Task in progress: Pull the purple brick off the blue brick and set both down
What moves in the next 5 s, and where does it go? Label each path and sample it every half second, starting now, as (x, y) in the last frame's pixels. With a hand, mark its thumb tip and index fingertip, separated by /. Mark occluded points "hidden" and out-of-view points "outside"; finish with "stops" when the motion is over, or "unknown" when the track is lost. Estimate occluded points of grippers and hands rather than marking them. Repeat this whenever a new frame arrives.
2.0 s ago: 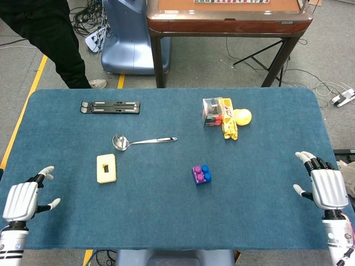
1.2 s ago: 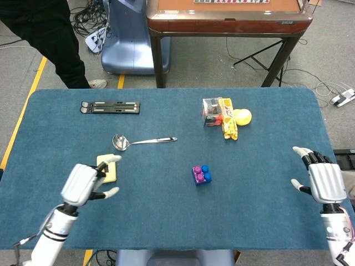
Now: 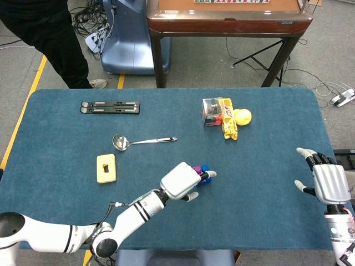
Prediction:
purple brick: (199, 174) (199, 174) (199, 174) (199, 174) (197, 174) (190, 176) (178, 182) stops
blue brick: (202, 176) (202, 176) (202, 176) (202, 176) (202, 175) (197, 176) (186, 179) stops
left robot hand: (197, 193)/(216, 174) (200, 192)/(218, 176) (201, 190)/(216, 177) (199, 186)/(211, 176) (197, 185)/(207, 176) (190, 184)/(200, 174) (178, 186)/(188, 172) (157, 178)/(168, 157) (133, 175)/(141, 149) (129, 177)/(137, 150) (129, 178)/(137, 152)
right robot hand: (295, 181)/(297, 149) (293, 181)/(295, 149) (292, 182)/(293, 150) (291, 183)/(292, 150) (289, 183)/(290, 151) (287, 182)/(288, 151) (283, 181)/(283, 150) (255, 178)/(251, 147) (219, 181)/(210, 153) (199, 187)/(188, 160) (190, 188)/(180, 164)

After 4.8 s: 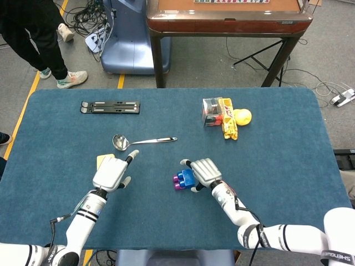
purple brick: (178, 182) (177, 181) (177, 182) (175, 182) (172, 171) (171, 157) (169, 152) stops
blue brick: (186, 179) (185, 177) (185, 178) (184, 178) (183, 169) (183, 157) (180, 153) stops
left robot hand: (130, 177)/(138, 151) (128, 179)/(136, 153) (130, 181)/(138, 155) (130, 180)/(138, 154) (129, 171)/(136, 143) (131, 163)/(137, 132) (135, 159)/(138, 126) (148, 162)/(154, 125) (159, 165)/(167, 128) (165, 168)/(175, 135) (168, 168)/(176, 138)
right robot hand: (192, 189)/(181, 163) (187, 187)/(179, 165) (186, 187)/(181, 168) (185, 187)/(179, 168) (184, 179)/(179, 158) (182, 168)/(180, 146) (180, 165)/(179, 141) (180, 163)/(180, 140) (179, 163)/(180, 139) stops

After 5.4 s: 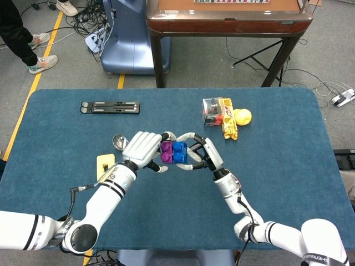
purple brick: (167, 152) (168, 153) (168, 154) (168, 154) (167, 154) (165, 153) (162, 155) (163, 167) (169, 183) (175, 194) (169, 192)
blue brick: (177, 152) (176, 153) (175, 154) (175, 154) (176, 154) (178, 155) (181, 155) (189, 155) (196, 157) (202, 162) (201, 165)
left robot hand: (168, 168)/(175, 140) (169, 167)/(175, 141) (171, 167)/(176, 142) (172, 167)/(176, 143) (172, 166)/(174, 143) (170, 165)/(171, 142) (167, 168)/(169, 145) (166, 179)/(169, 156) (171, 194)/(175, 173) (177, 205)/(181, 185) (174, 205)/(181, 176)
right robot hand: (177, 165)/(177, 141) (176, 165)/(177, 141) (176, 166)/(177, 142) (176, 166)/(177, 142) (176, 166)/(177, 142) (178, 166)/(178, 143) (182, 166)/(182, 143) (191, 166)/(190, 143) (198, 168)/(196, 146) (203, 172)/(200, 152) (203, 174)/(199, 154)

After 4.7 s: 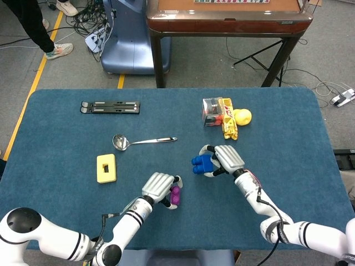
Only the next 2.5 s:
purple brick: (175, 196) (164, 189) (160, 187) stops
blue brick: (202, 165) (201, 165) (184, 171) stops
left robot hand: (177, 207)/(181, 187) (171, 203)/(181, 168) (158, 197)/(166, 161) (120, 187)/(121, 147) (75, 191)/(69, 150) (41, 208)/(32, 168)
right robot hand: (204, 174)/(200, 154) (202, 175)/(198, 155) (207, 172)/(201, 135) (234, 173)/(225, 137) (269, 179)/(266, 143) (293, 192)/(295, 155)

